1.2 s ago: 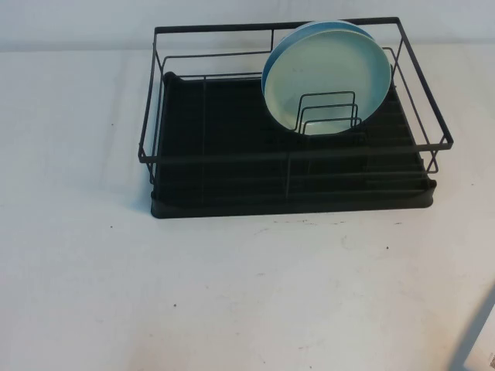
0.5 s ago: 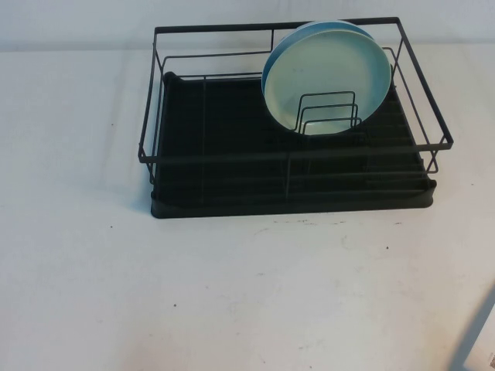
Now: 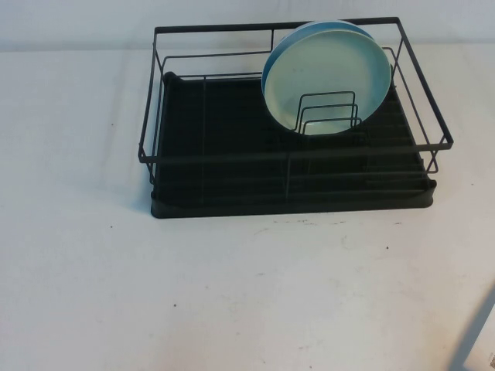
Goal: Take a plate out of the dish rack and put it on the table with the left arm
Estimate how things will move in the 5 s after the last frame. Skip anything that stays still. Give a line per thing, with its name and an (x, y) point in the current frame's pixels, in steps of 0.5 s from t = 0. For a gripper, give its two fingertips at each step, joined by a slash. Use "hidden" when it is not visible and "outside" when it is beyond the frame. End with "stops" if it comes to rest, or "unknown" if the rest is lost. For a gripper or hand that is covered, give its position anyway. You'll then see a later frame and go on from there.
pale green plate: (327, 82) (327, 82) (327, 82) (327, 82) (327, 82) (327, 82) (327, 82) (327, 82) (331, 81) (341, 32) (335, 109)
robot's left gripper: outside outside (32, 305)/(32, 305) (132, 78)/(132, 78) (199, 31)/(208, 40) (282, 24)/(300, 49) (282, 51)/(299, 72) (286, 51)/(301, 66) (292, 63)/(296, 66) outside (287, 42)/(290, 44)

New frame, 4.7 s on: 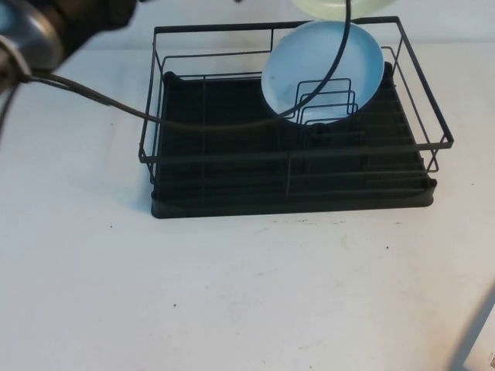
pale green plate: (345, 0) (328, 182) (295, 299) (285, 267) (283, 268) stops
robot's left gripper: outside (273, 150)/(276, 151) (247, 269)/(250, 270) (239, 238)/(242, 240) (209, 225)/(226, 237) (171, 199)/(173, 201) (126, 230)/(126, 230) (77, 301)/(78, 301) (28, 297)/(28, 297) outside outside

